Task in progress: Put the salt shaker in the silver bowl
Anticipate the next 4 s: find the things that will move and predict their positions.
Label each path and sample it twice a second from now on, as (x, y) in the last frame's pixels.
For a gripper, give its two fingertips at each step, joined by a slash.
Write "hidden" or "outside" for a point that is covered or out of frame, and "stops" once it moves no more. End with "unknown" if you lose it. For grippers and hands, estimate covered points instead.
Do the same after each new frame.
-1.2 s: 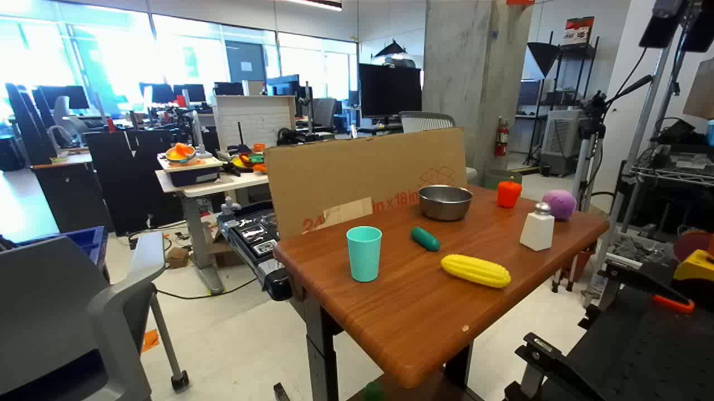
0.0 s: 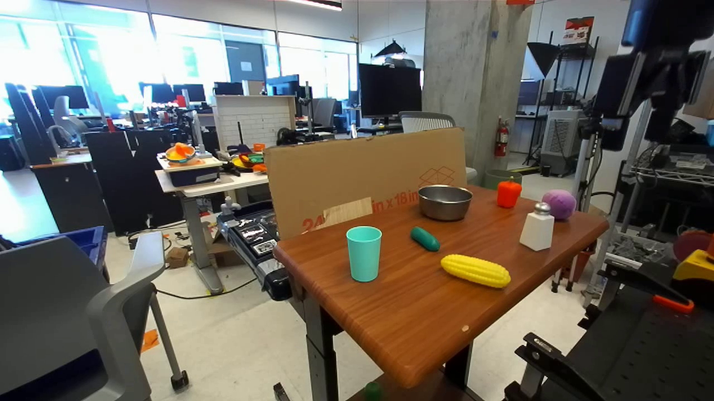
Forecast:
white salt shaker: (538, 228) (538, 228) (536, 228) (529, 217) (509, 202) (481, 199) (452, 196) (434, 195) (429, 195)
gripper: (654, 141)/(613, 151) (605, 205)/(566, 218) (546, 232)/(519, 244) (530, 233)/(514, 239) (508, 198)/(492, 203) (473, 176)/(458, 180) (449, 199)/(434, 202) (437, 203)/(422, 207) (440, 183)/(411, 190)

